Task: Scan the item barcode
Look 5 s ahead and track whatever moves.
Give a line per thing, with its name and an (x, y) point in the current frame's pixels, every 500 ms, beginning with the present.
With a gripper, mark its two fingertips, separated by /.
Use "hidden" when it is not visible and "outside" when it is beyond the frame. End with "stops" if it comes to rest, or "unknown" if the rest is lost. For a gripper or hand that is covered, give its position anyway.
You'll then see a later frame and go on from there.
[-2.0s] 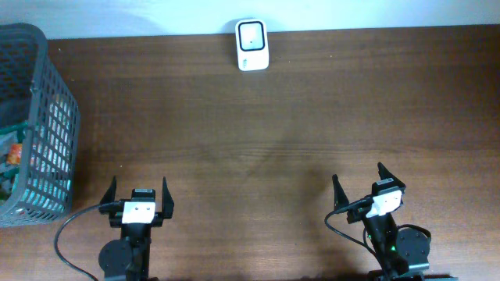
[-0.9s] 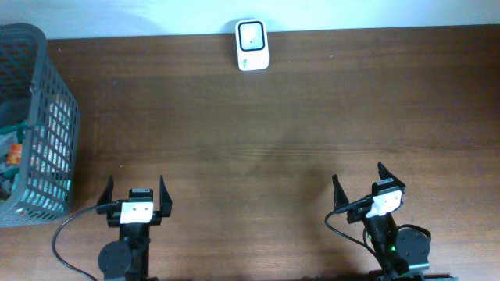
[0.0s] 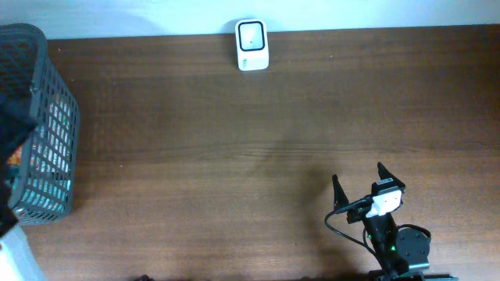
teal wipes packet: (41, 192) (41, 192) (28, 176) (90, 141) (225, 128) (253, 135) (264, 137) stops
small orange tissue pack: (16, 154) (16, 154) (16, 154) hidden (16, 154) (16, 154) hidden hidden hidden (166, 97) (225, 148)
left gripper: outside (0, 148)/(9, 144) (2, 156)/(13, 162) (82, 137)/(92, 146) (201, 94)/(215, 101) (190, 44)/(197, 69) (120, 61)/(127, 83) (9, 125)/(23, 129) (8, 137)/(22, 140) (162, 92)/(180, 89) (220, 140)/(235, 146)

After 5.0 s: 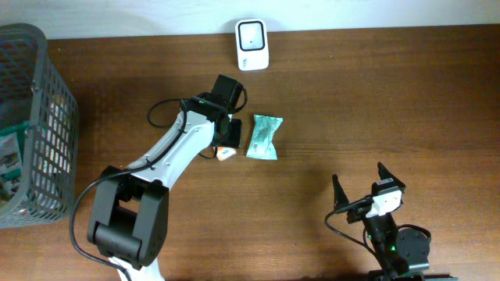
small orange tissue pack: (225, 148) (225, 144) (225, 144) (225, 144) (225, 144) (225, 144) (225, 144) (231, 145) (240, 146) (250, 147) (252, 147)
white tube with gold cap: (53, 137) (53, 137) (53, 137) (53, 137) (53, 137) (20, 106) (114, 105) (197, 121) (216, 134) (235, 147) (236, 147)
left gripper: (220, 140)/(235, 146) (166, 27)/(173, 62) outside (6, 125)/(23, 125) (16, 121)/(33, 125) outside (186, 86)/(186, 112) (172, 75)/(175, 103) (150, 56)/(158, 88) (127, 37)/(141, 73) (33, 113)/(48, 128)

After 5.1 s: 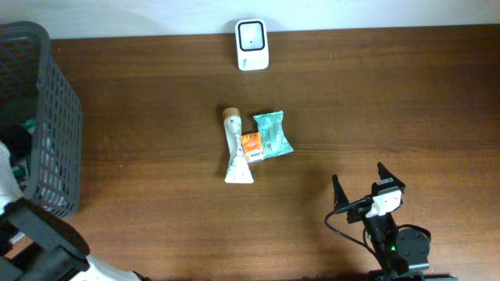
flat green and white 3M package: (14, 155) (14, 155) (14, 155) hidden (4, 131) (188, 123) (195, 166) (196, 174) stops
jar with green lid: hidden hidden hidden hidden (6, 195) (6, 195) (6, 195) (6, 195) (6, 195) (6, 195) (16, 176)
left gripper: (14, 129)/(30, 139) (11, 118)/(27, 134) (11, 117)/(27, 130) (11, 116)/(28, 126) outside (191, 92)/(195, 119) (205, 87)/(206, 117) outside (3, 165)/(17, 170) (4, 180)/(20, 178) (9, 169)/(27, 162)

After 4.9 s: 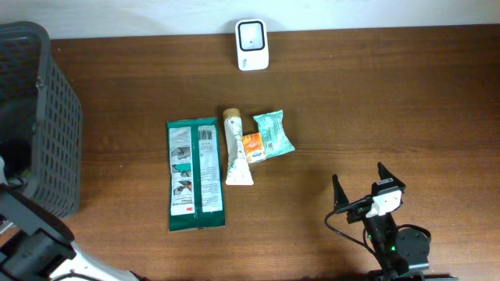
jar with green lid: (16, 176) (17, 173) (6, 53) (116, 87) (226, 120) (313, 147) stops
left gripper: (9, 169)/(27, 162) (9, 169)/(27, 161) (0, 56)/(17, 59) (104, 65)/(112, 77) (207, 74)/(206, 96) (212, 55)/(210, 90) (92, 70)/(99, 105) stops
right gripper: (334, 175)/(380, 162) (334, 175)/(380, 162) (334, 175)/(380, 162) (334, 175)/(380, 162) (334, 175)/(380, 162) (334, 175)/(380, 162) (334, 175)/(380, 162) (333, 176)/(377, 162) (327, 173)/(352, 150) (328, 159)/(315, 134) (328, 152)/(300, 141)

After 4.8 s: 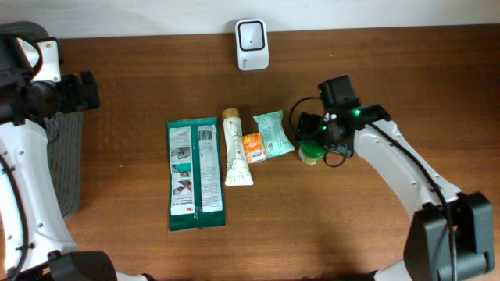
right gripper: (330, 151)/(298, 136) (325, 153)/(302, 148) (330, 142)/(307, 133) (337, 140)/(308, 129) (332, 149)/(306, 136) (326, 158)/(304, 142) (327, 156)/(303, 145) (328, 153)/(303, 146) (321, 158)/(301, 144) (324, 151)/(299, 144) (327, 148)/(298, 145)

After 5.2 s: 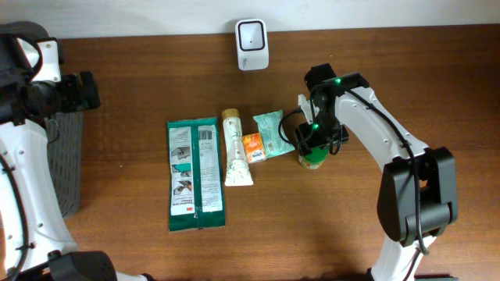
teal wipes packet: (273, 134) (273, 134) (273, 134) (273, 134) (273, 134) (273, 134) (273, 134) (273, 134) (273, 134) (279, 121) (285, 108)
jar with green lid: (313, 153) (309, 151) (285, 84) (256, 45) (253, 24) (335, 79) (407, 137) stops
right gripper: (328, 148)/(298, 145) (324, 147)/(298, 144) (290, 92)/(290, 73) (256, 61)/(260, 35) (245, 31)/(263, 24) (335, 88)/(328, 73) (417, 144)/(399, 128) (355, 94)/(349, 75) (258, 130)/(236, 128) (274, 117)/(259, 112) (290, 105)/(282, 95)

